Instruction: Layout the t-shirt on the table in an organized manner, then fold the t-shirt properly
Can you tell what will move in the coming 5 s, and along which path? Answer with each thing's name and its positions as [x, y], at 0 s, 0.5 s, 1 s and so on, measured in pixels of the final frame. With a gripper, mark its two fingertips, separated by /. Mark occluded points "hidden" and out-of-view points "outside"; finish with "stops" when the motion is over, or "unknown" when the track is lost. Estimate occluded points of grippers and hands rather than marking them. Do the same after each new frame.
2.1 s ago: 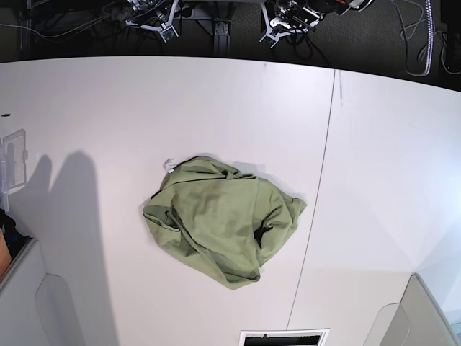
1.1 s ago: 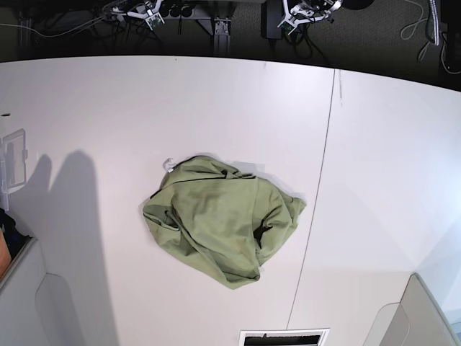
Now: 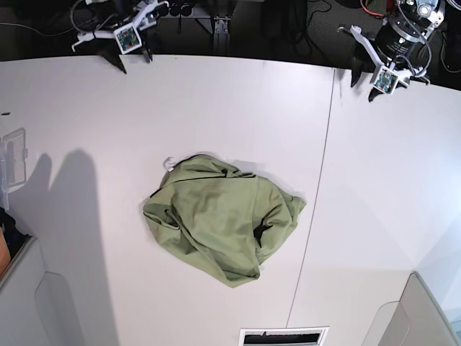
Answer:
olive green t-shirt: [222, 216] [222, 216] [222, 216] [222, 218] [218, 222] [210, 216] [205, 209] [202, 208] [204, 209] [214, 210] [238, 209]
robot's left gripper: [363, 99]/[343, 88] [342, 170]/[321, 155] [303, 203]/[285, 188] [291, 217]/[282, 212] [317, 233]/[315, 232] [360, 250]/[359, 250] [286, 240]/[273, 226] [246, 213]/[234, 199] [253, 211]/[241, 197] [253, 211]/[242, 197] [291, 234]/[277, 222]
robot's right gripper: [147, 75]/[126, 83] [171, 168]/[147, 174] [167, 199]/[141, 196] [178, 204]/[172, 204] [159, 240]/[158, 240] [148, 241]/[134, 241] [128, 224]/[100, 220] [115, 212]/[93, 206] [145, 223]/[124, 217] [153, 225]/[152, 225] [250, 249]/[247, 250]

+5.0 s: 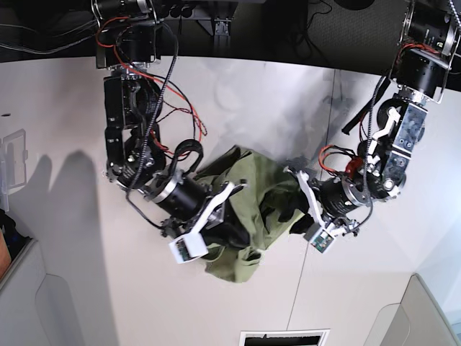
olive green t-shirt: [238, 209] [247, 193] [243, 192] [241, 192] [236, 193] [236, 195] [240, 198] [238, 193] [224, 184] [219, 185] [218, 187]
robot's left gripper: [291, 234]/[277, 222] [337, 239]/[323, 231] [298, 223]/[280, 212] [285, 209]/[284, 208] [304, 227]/[296, 222] [275, 230]/[256, 219] [316, 244]/[315, 244] [373, 262]/[372, 262] [372, 231]/[357, 222] [348, 180]/[333, 170] [329, 169]/[328, 169]
robot's right gripper: [250, 249]/[247, 250] [260, 241]/[235, 252] [209, 177]/[187, 181] [199, 165]/[198, 165] [170, 186]/[169, 186] [173, 182]/[172, 183] [152, 184]/[151, 184] [100, 205]/[98, 205] [60, 188]/[42, 181] [151, 134]/[132, 133] [167, 143]/[163, 143]

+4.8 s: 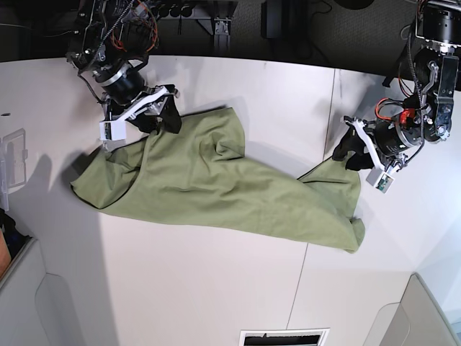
olive green t-shirt: [218, 185] [218, 191] [217, 184] [215, 182] [215, 182] [215, 182] [221, 179] [238, 179] [231, 194] [213, 211] [187, 210]
robot's left gripper: [343, 171]/[328, 161] [341, 183]/[340, 183] [393, 226]/[393, 226] [377, 199]/[370, 194] [369, 175]/[354, 166] [344, 177]/[333, 173] [348, 178]/[346, 177] [400, 166]/[398, 166] [399, 182]/[398, 181] [408, 271]/[406, 270] [301, 307]/[299, 305]
robot's right gripper: [172, 139]/[152, 137] [164, 171]/[164, 171] [151, 208]/[151, 208] [154, 162]/[131, 163] [152, 138]/[131, 138] [140, 119]/[121, 116] [175, 137]/[174, 137] [168, 198]/[166, 199] [134, 244]/[132, 244] [111, 241]/[109, 240] [63, 208]/[61, 208]

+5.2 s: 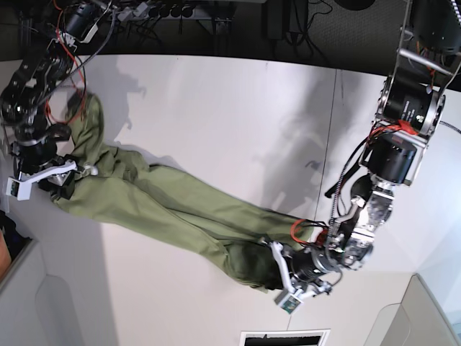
olive green t-shirt: [173, 200] [174, 202] [174, 205] [173, 206] [212, 202] [229, 195] [222, 185] [220, 178] stops
robot's left gripper: [262, 290]/[257, 286] [299, 282]/[283, 269] [313, 233]/[297, 222] [293, 234]/[288, 230] [355, 254]/[354, 253] [364, 238]/[354, 227] [365, 206]/[356, 195] [388, 237]/[378, 229] [343, 242]/[331, 235] [336, 227]/[325, 222] [334, 212]/[323, 206]
robot's right gripper: [65, 200]/[47, 191] [72, 175]/[48, 166] [82, 115]/[58, 108] [82, 131]/[66, 124] [83, 150]/[82, 150] [84, 147]/[63, 143] [63, 107]/[42, 101] [35, 132]/[18, 125] [121, 182]/[95, 181] [165, 183]/[138, 183] [126, 187]/[104, 188]

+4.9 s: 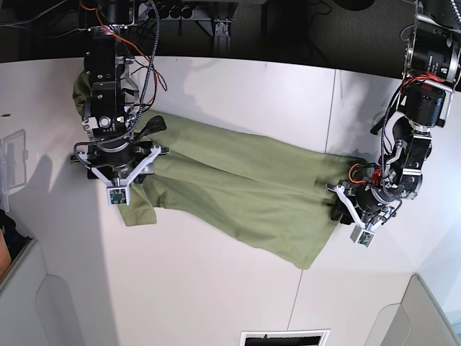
olive green t-shirt: [219, 179] [222, 173] [233, 161] [234, 160] [234, 171] [234, 197] [229, 198] [227, 200] [228, 199] [230, 196] [231, 193]
robot's left gripper: [334, 214]/[323, 209] [363, 209]/[352, 203] [365, 219]/[355, 212] [364, 225]/[353, 217] [323, 204]/[312, 197] [328, 229]/[318, 223] [384, 206]/[372, 199] [384, 175]/[367, 169] [369, 187]/[368, 187] [399, 213]/[398, 213] [394, 197]/[379, 190]
robot's right gripper: [134, 188]/[112, 188] [52, 183]/[32, 177] [58, 184]/[37, 177] [104, 162]/[104, 162] [114, 181]/[114, 181] [107, 237]/[106, 237] [80, 171]/[80, 171] [94, 127]/[74, 126] [121, 154]/[120, 154] [113, 179]/[112, 180] [114, 163]/[84, 165]

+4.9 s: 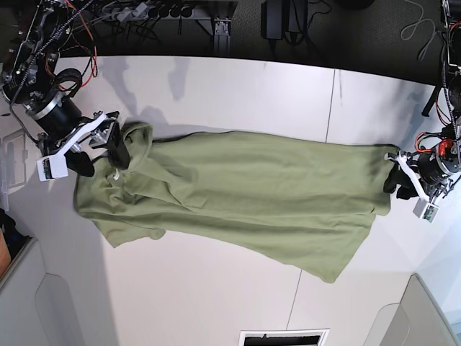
olive green t-shirt: [231, 193] [231, 193] [234, 196] [230, 195] [230, 188] [234, 179] [236, 177] [235, 177] [230, 180] [224, 181] [222, 182]
robot's left gripper: [394, 200]/[379, 194] [380, 193]/[366, 186] [325, 204]/[310, 195] [273, 202]/[258, 191] [273, 201]/[259, 190] [279, 201]/[265, 189] [313, 212]/[299, 198] [308, 186]/[295, 171] [335, 203]/[320, 191] [343, 187]/[328, 176] [347, 183]/[332, 171]
robot's right gripper: [118, 174]/[89, 178] [113, 140]/[87, 138] [171, 162]/[145, 170] [199, 139]/[197, 140] [209, 91]/[208, 93] [200, 49]/[183, 71] [135, 137]/[110, 155] [101, 170]/[100, 171] [86, 191]/[86, 191] [98, 223]/[98, 223] [133, 131]/[133, 131]

